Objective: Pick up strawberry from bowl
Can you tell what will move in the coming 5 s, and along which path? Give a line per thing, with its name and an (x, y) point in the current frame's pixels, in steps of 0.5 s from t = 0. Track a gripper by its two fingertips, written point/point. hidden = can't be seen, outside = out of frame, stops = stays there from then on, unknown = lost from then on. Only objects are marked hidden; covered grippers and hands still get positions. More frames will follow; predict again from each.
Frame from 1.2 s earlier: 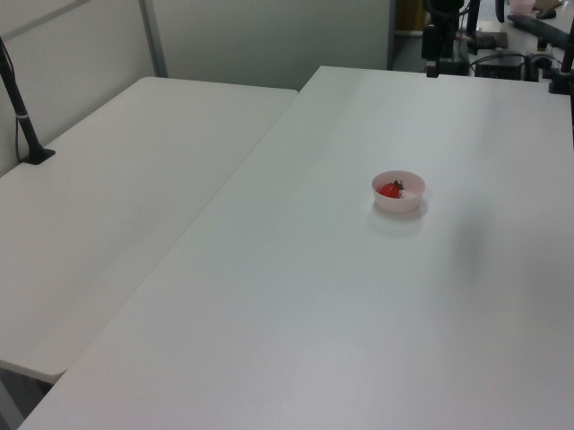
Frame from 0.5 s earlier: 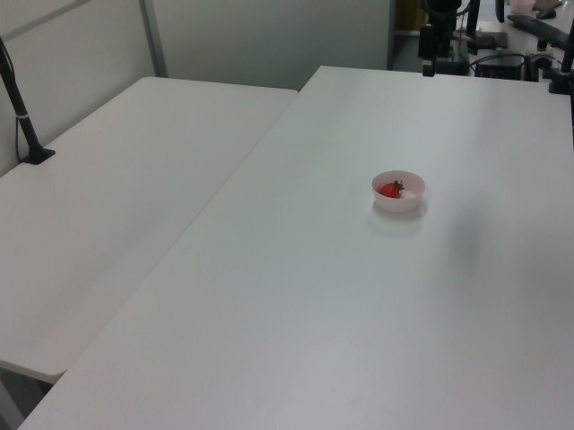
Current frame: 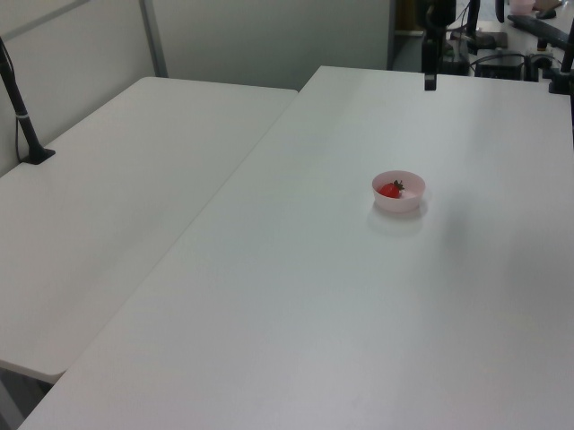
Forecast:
red strawberry: (391, 191) (391, 191) (391, 191) (391, 191) (391, 191) (392, 192) (393, 192) (397, 170) (400, 151) stops
gripper: (437, 71)/(430, 89) (408, 104)/(407, 123) (390, 147)/(393, 167) (392, 170)/(399, 185) (393, 175)/(400, 190) (389, 186)/(397, 201) (391, 190)/(396, 201) (401, 169)/(406, 180) (403, 140)/(405, 151) (406, 146)/(406, 157) (404, 129)/(403, 150)

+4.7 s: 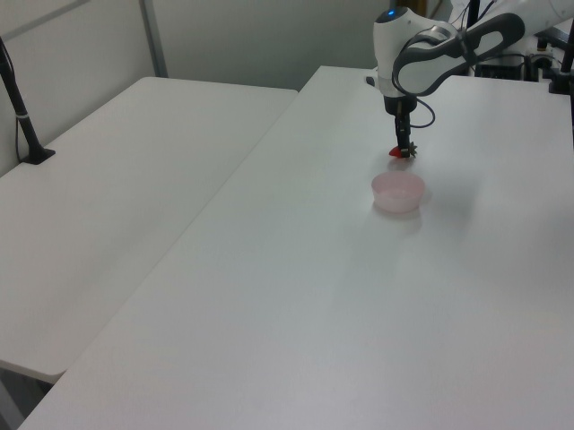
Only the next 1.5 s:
gripper: (406, 141)/(406, 156) (402, 110)/(399, 132) (407, 95)/(397, 117) (421, 85)/(405, 105)

